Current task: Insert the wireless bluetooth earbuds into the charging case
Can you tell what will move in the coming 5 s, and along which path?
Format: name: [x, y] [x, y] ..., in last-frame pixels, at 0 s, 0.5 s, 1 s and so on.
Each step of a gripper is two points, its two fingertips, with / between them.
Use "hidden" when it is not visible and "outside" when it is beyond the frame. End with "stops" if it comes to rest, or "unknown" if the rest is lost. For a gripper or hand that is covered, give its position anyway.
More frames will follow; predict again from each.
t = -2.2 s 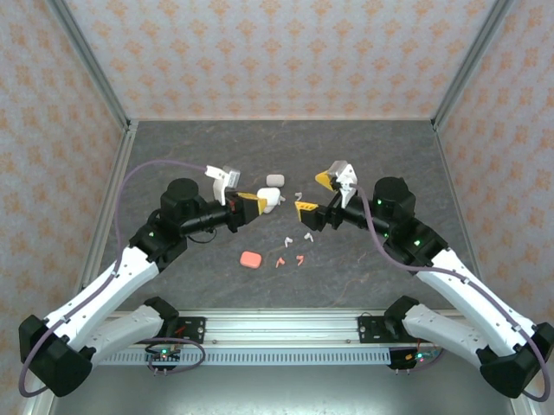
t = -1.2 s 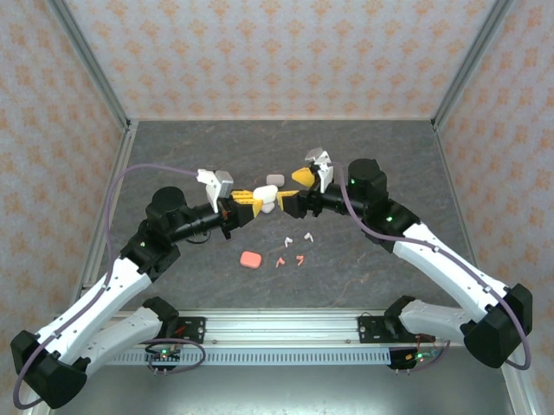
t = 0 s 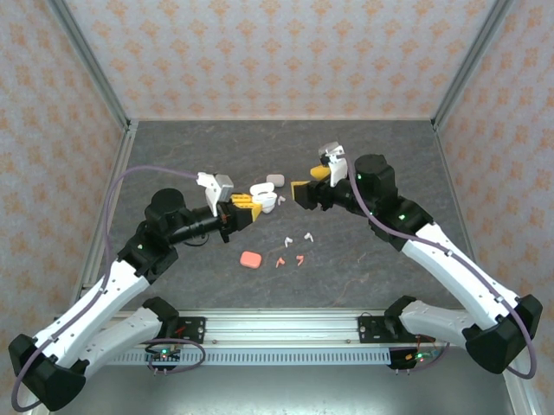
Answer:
white charging case: [263, 195] [260, 198] [258, 200] [258, 200] [258, 201] [259, 202] [262, 203] [266, 204] stops
white earbud: [288, 241] [288, 241] [288, 241] [288, 242] [287, 243] [287, 244] hidden [279, 199] [267, 204] hidden hidden
robot's left gripper: [258, 202]/[260, 205] [255, 207]/[256, 210] [253, 207]/[255, 210] [253, 208]/[255, 211] [253, 209]/[255, 212] [253, 209]/[255, 212] [256, 210]/[258, 213] [262, 211]/[264, 213] stops
robot's right gripper: [293, 184]/[311, 172] [291, 218]/[306, 213] [281, 240]/[292, 236] [280, 239]/[291, 235] [284, 241]/[289, 239] [286, 234]/[290, 233] [289, 205]/[293, 203] [281, 190]/[285, 188] [269, 194]/[272, 191] [263, 200]/[267, 197] [261, 204]/[267, 198]

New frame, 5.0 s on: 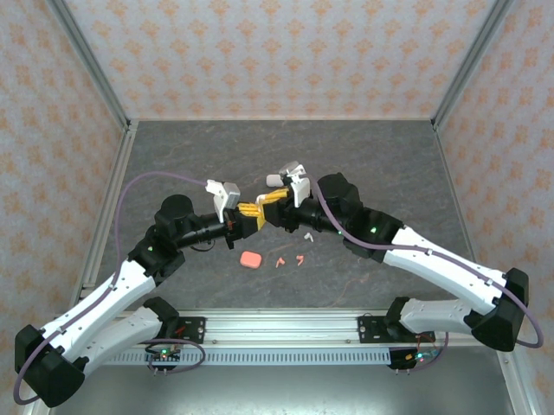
robot's right gripper: [261, 203]/[267, 198] [263, 195]/[283, 183] [298, 177]/[328, 177] [298, 208]/[322, 209] [300, 228]/[316, 228] [298, 231]/[312, 230] [302, 236]/[312, 234] [306, 235]/[311, 234] [304, 203]/[310, 203] [304, 188]/[309, 188] [289, 183]/[294, 182]

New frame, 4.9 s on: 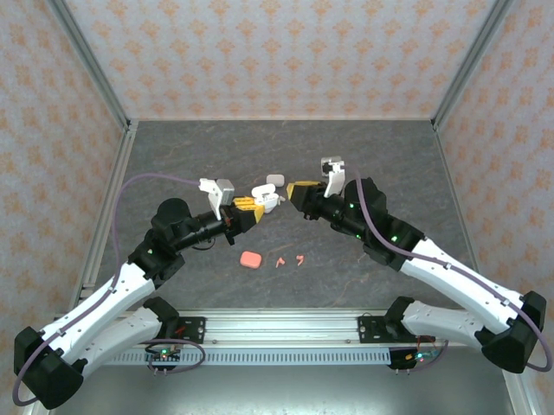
robot's right gripper: [291, 186]/[296, 185] [279, 184]/[283, 182] [275, 183]/[279, 181] [272, 185]/[276, 183] [270, 189]/[275, 187] [267, 193]/[279, 189] [287, 177]/[306, 171] [272, 194]/[285, 187] [268, 194]/[274, 185] [269, 194]/[274, 186] [273, 196]/[278, 186]

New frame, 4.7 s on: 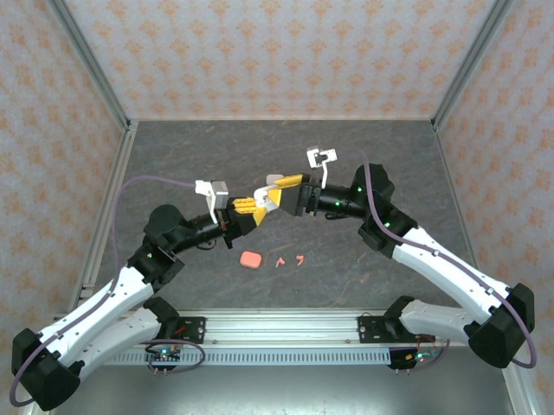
white charging case: [267, 199] [269, 202] [270, 200] [266, 189] [257, 175] stops
robot's left gripper: [263, 205]/[264, 208] [265, 206]/[266, 209] [263, 203]/[265, 206] [254, 191]/[257, 192] [256, 176]/[258, 176] [258, 180]/[261, 180] [252, 183]/[262, 182] [242, 182]/[255, 180] [217, 170]/[235, 169] [186, 180]/[214, 180] [190, 188]/[217, 188]
robot's right gripper: [269, 193]/[275, 185] [273, 198]/[278, 188] [278, 197]/[287, 186] [296, 188]/[314, 175] [301, 192]/[321, 181] [306, 197]/[327, 186] [305, 197]/[326, 187] [305, 196]/[328, 188] [309, 191]/[337, 186] [294, 194]/[324, 188] [272, 199]/[300, 190]

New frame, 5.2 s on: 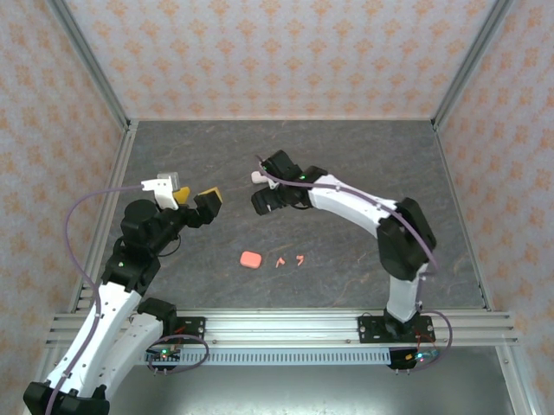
white charging case: hidden hidden [265, 204] hidden hidden [276, 179] [279, 186] [279, 189] [279, 189] [276, 189] [271, 188]
robot's left gripper: [189, 189]/[216, 190] [187, 191]/[215, 192] [187, 192]/[215, 193] [187, 193]/[215, 194] [190, 195]/[216, 196] [210, 193]/[229, 196] [248, 187]/[262, 190] [263, 188]/[275, 189] [273, 190]/[280, 191] [277, 191]/[280, 192] [267, 187]/[270, 189]
robot's right gripper: [261, 203]/[285, 192] [255, 206]/[274, 194] [257, 211]/[272, 200] [261, 212]/[272, 204] [269, 211]/[277, 204] [277, 185]/[286, 177] [281, 194]/[288, 183] [280, 198]/[287, 187] [280, 198]/[286, 187] [278, 202]/[290, 182] [293, 195]/[306, 177]

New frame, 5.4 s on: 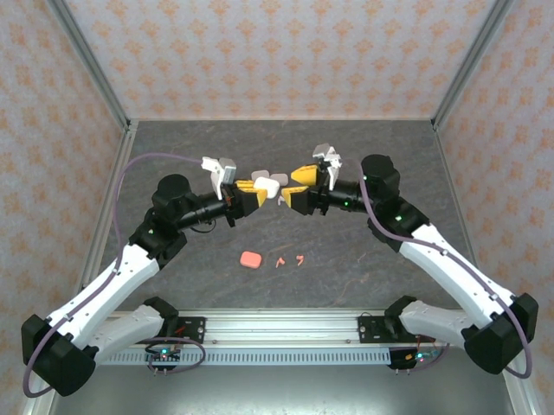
white charging case: [267, 187] [267, 187] [270, 188] [267, 190] [265, 192] [263, 195] [263, 195] [263, 195] [262, 194] [266, 193] [277, 196]
white earbud: [281, 200] [281, 200] [281, 200] [281, 200] [281, 200] [281, 200] [281, 200] [281, 200] hidden hidden [290, 179]
robot's left gripper: [263, 188]/[266, 191] [265, 188]/[267, 191] [267, 191]/[269, 194] [267, 192]/[269, 196] [262, 196]/[264, 200] [259, 198]/[261, 202] [260, 199]/[262, 203] [260, 200]/[262, 204] [258, 199]/[260, 203] [263, 195]/[265, 198] [277, 199]/[279, 202]
robot's right gripper: [283, 192]/[292, 176] [277, 187]/[284, 177] [279, 175]/[286, 165] [289, 172]/[299, 164] [287, 185]/[298, 182] [278, 195]/[287, 193] [277, 195]/[285, 193] [278, 198]/[283, 197] [284, 195]/[289, 194] [295, 175]/[300, 173] [288, 174]/[292, 170]

